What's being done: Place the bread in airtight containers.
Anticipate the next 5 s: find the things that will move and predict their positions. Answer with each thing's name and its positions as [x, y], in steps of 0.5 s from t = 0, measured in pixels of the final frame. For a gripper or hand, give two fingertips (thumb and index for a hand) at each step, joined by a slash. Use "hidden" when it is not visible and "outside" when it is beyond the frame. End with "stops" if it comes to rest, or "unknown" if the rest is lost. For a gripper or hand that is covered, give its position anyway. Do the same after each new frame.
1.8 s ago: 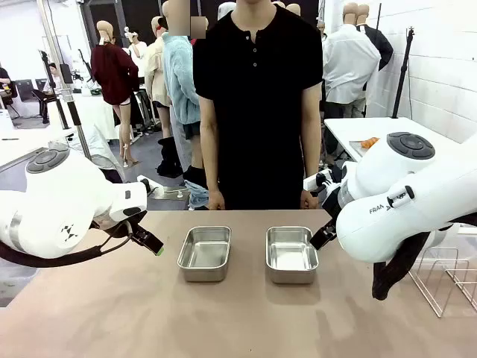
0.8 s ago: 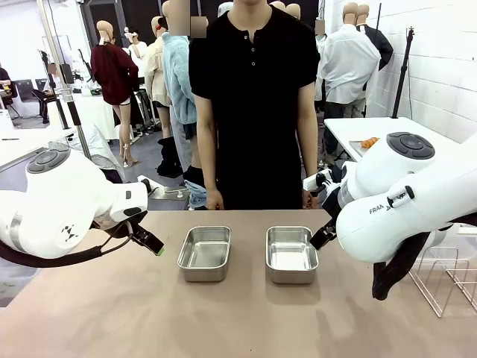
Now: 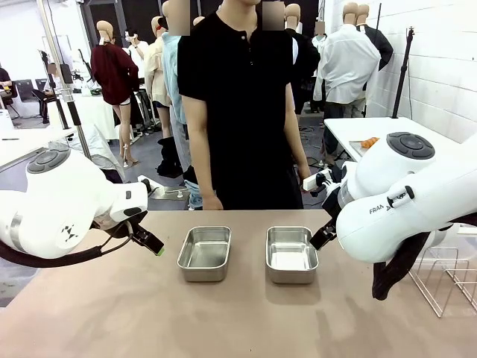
perforated metal tray: [395, 154] [395, 154] [395, 154] [395, 154] [398, 152] [393, 150] [343, 156] [261, 163] [251, 166] [254, 165] [261, 163]
metal tongs: hidden hidden hidden [402, 160] [405, 157] [392, 155] [309, 156] [223, 158] [214, 162] [217, 161] [225, 158]
golden croissant: hidden hidden hidden hidden hidden [377, 141] [335, 148] [267, 156] [258, 159] [260, 157] [267, 155]
golden croissant: [374, 143] [374, 143] hidden hidden hidden [380, 136] [356, 145] [297, 156] [287, 158] [290, 156] [296, 155]
hand on the left: [222, 212]/[217, 219] [266, 209]/[262, 217] [329, 187]/[325, 196] [391, 166]/[388, 175] [399, 160]/[397, 169] [376, 158]/[376, 166] [285, 155]/[283, 164] [205, 157]/[197, 161] [196, 162]/[188, 165] [198, 161]/[190, 164] [205, 159]/[198, 162]
hand on the right: [301, 187]/[307, 192] [317, 168]/[324, 172] outside outside outside [375, 132]/[373, 138] [367, 139]/[367, 145] [314, 156]/[323, 160] [305, 157]/[314, 161] [307, 155]/[317, 159] [313, 154]/[323, 157]
robot's left gripper: [161, 253]/[138, 239] [161, 238]/[137, 225] [142, 195]/[115, 189] [138, 189]/[112, 183] stops
robot's right gripper: [339, 231]/[315, 248] [343, 220]/[318, 236] [382, 170]/[351, 182] [393, 157]/[361, 165] stops

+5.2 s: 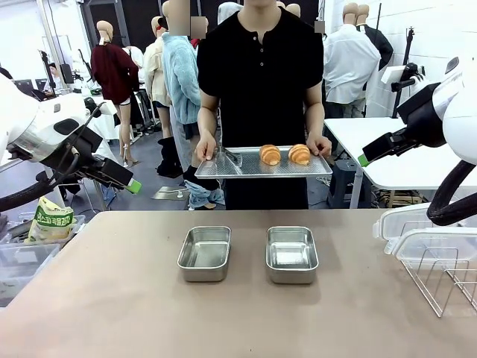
robot's left gripper: [137, 189]/[112, 183] [137, 189]/[111, 183] [137, 189]/[111, 183] [137, 189]/[111, 183] [138, 190]/[112, 184] [160, 215]/[131, 213] [164, 233]/[133, 234] [168, 236]/[137, 235] [170, 236]/[139, 235] [190, 239]/[160, 239] [191, 246]/[162, 245]
robot's right gripper: [394, 153]/[362, 162] [394, 153]/[362, 162] [394, 153]/[362, 162] [394, 153]/[362, 162] [393, 155]/[361, 164] [366, 199]/[333, 205] [359, 238]/[326, 241] [351, 238]/[319, 241] [346, 240]/[314, 242] [330, 236]/[298, 240] [322, 242]/[291, 246]

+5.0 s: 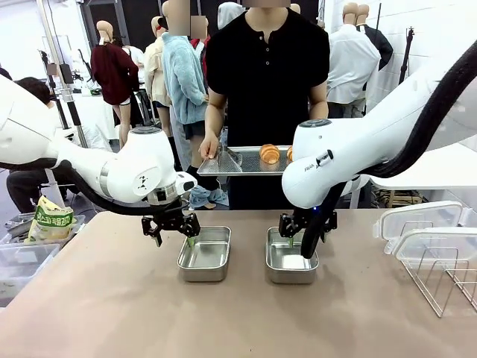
stainless steel container: [204, 254] [204, 254] [204, 254] [203, 254] [201, 254] [199, 254] [195, 249] [188, 225] [183, 203] [181, 197] [181, 199]
stainless steel container: [291, 254] [291, 254] [291, 254] [292, 254] [293, 254] [295, 255] [297, 251] [306, 226] [312, 206] [313, 201] [313, 202]
hand on the left: [212, 157]/[203, 160] [212, 157]/[203, 160] [211, 157]/[203, 160] [210, 158]/[202, 160] [210, 158]/[201, 160] [209, 158]/[201, 160] [210, 159]/[202, 160] [211, 159]/[203, 161] [210, 159]/[202, 161] [209, 155]/[200, 161] [216, 146]/[205, 156]
robot's left gripper: [191, 246]/[162, 245] [192, 250]/[162, 249] [195, 252]/[166, 251] [195, 253]/[169, 252] [188, 256]/[175, 255] [183, 254]/[182, 254] [181, 254]/[180, 253] [171, 234]/[170, 234] [167, 198]/[166, 198] stops
robot's right gripper: [322, 242]/[291, 246] [327, 249]/[296, 250] [334, 253]/[302, 252] [329, 253]/[301, 253] [321, 254]/[308, 255] [314, 254]/[313, 254] [314, 253]/[313, 253] [324, 226]/[323, 226] [332, 202]/[331, 202] stops

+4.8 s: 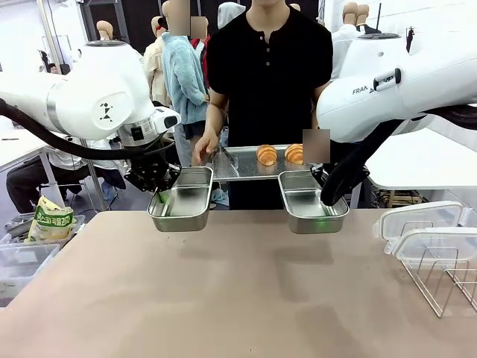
stainless steel container: [181, 199] [181, 199] [181, 199] [181, 199] [181, 199] [181, 199] [181, 199] [181, 199] [181, 199] [181, 199] [183, 218]
perforated metal tray: [259, 163] [257, 165] [254, 167] [252, 168] [255, 169] [257, 170] [255, 169] [245, 158] [239, 157] [246, 159] [255, 159]
metal tongs: [224, 159] [232, 145] [239, 137] [228, 135] [202, 127] [192, 138] [191, 135] [224, 147] [226, 153] [231, 155] [243, 155]
golden croissant: [266, 155] [263, 157] [259, 160] [240, 151] [208, 152] [192, 184] [187, 197] [186, 200] [186, 200] [186, 200] [186, 220]
golden croissant: [295, 154] [292, 155] [289, 155] [287, 157] [291, 157] [293, 157] [291, 155] [282, 149] [275, 148] [281, 149] [291, 150]
hand on the left: [209, 152]/[199, 162] [226, 137]/[215, 147] [239, 128]/[229, 139] [228, 125]/[219, 137] [205, 112]/[194, 125] [198, 119]/[182, 128] [199, 117]/[179, 123] [222, 138]/[209, 146] [223, 146]/[212, 155] [229, 148]/[216, 157] [238, 148]/[227, 157]
hand on the right: [311, 154]/[320, 157] [309, 154]/[319, 157] [306, 155]/[317, 158] [305, 156]/[316, 159] [308, 155]/[319, 158] [309, 155]/[320, 158] [307, 153]/[319, 156] [299, 148]/[309, 152] [293, 148]/[302, 151] [299, 150]/[308, 153] [308, 150]/[318, 154]
robot's left gripper: [164, 201]/[163, 201] [164, 201]/[163, 201] [164, 201]/[163, 201] [164, 201]/[163, 201] [164, 201]/[163, 201] [164, 201]/[163, 201] [164, 201]/[163, 201] [164, 201]/[163, 201] [164, 201]/[163, 201] [164, 201]/[163, 201] [166, 215]/[165, 215]

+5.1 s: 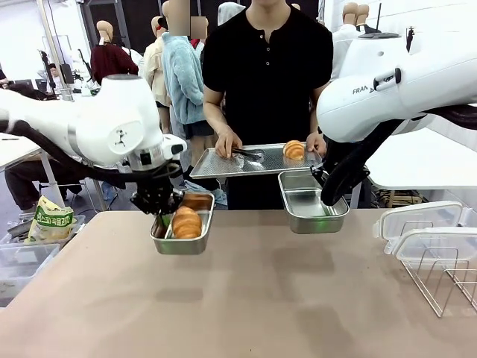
stainless steel container: [183, 223] [184, 245] [182, 251] [183, 257] stops
perforated metal tray: [257, 159] [259, 160] [259, 160] [259, 160] [259, 160] [259, 160] [258, 160] [257, 163] [254, 168] [255, 175] [260, 170]
metal tongs: [245, 155] [246, 155] [246, 155] [247, 156] [247, 156] [247, 156] [245, 154] [246, 148] [260, 142] [271, 140] [264, 136]
golden croissant: [186, 225] [188, 245] [186, 252] [186, 258] stops
hand on the left: [240, 148]/[229, 157] [241, 148]/[230, 157] [241, 148]/[230, 158] [242, 148]/[231, 159] [241, 148]/[230, 159] [241, 148]/[230, 159] [241, 147]/[230, 157] [243, 141]/[232, 151] [255, 132]/[246, 144] [263, 128]/[258, 141] [255, 119]/[247, 134]
robot's left gripper: [167, 223]/[165, 223] [169, 245]/[168, 246] [167, 252]/[166, 252] [167, 258]/[166, 258] [174, 256]/[159, 256] [180, 249]/[152, 250] [179, 245]/[149, 247] [179, 247]/[149, 249] [179, 247]/[149, 249] [179, 220]/[146, 223] [172, 209]/[137, 211]

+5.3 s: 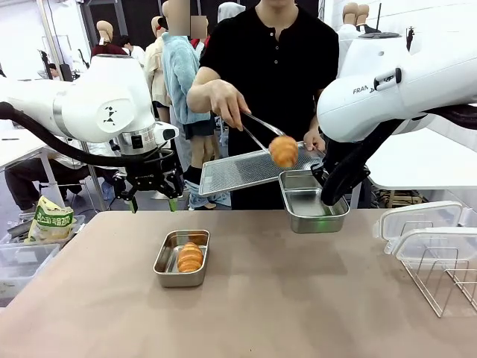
stainless steel container: [313, 202] [313, 202] [313, 202] [313, 202] [313, 202] [313, 202] [317, 224] [320, 249] [319, 261] [319, 265] [318, 266]
perforated metal tray: [263, 168] [266, 167] [265, 164] [251, 153] [244, 152] [245, 154] [249, 153] [253, 153] [254, 152] stops
metal tongs: [260, 133] [269, 138] [264, 125] [247, 140] [239, 145] [240, 145] [245, 145] [249, 145] stops
golden croissant: [284, 151] [299, 185] [305, 200] [306, 203] [306, 203] [306, 203] [311, 225] [315, 251] [314, 263] [313, 268] [312, 268]
hand on the left: [250, 113]/[241, 130] [262, 117]/[249, 132] [258, 107]/[244, 120] [238, 131]/[230, 140] [229, 140]/[223, 148] [230, 141]/[224, 149] [236, 141]/[229, 149] [241, 141]/[234, 149] [243, 141]/[236, 149] [242, 138]/[231, 147] [239, 135]/[225, 146]
hand on the right: [310, 149]/[320, 151] [312, 148]/[322, 150] [312, 148]/[323, 150] [300, 143]/[311, 145] [292, 141]/[303, 143] [294, 141]/[305, 143] [299, 141]/[311, 144] [304, 141]/[316, 144] [306, 142]/[318, 145] stops
robot's right gripper: [332, 200]/[331, 200] [332, 200]/[331, 200] [332, 200]/[331, 200] [332, 200]/[331, 200] [332, 200]/[331, 200] [332, 200]/[331, 200] [338, 224]/[337, 224] [338, 249]/[337, 249] [336, 261]/[335, 261] [336, 265]/[334, 265] [344, 264]/[326, 264]

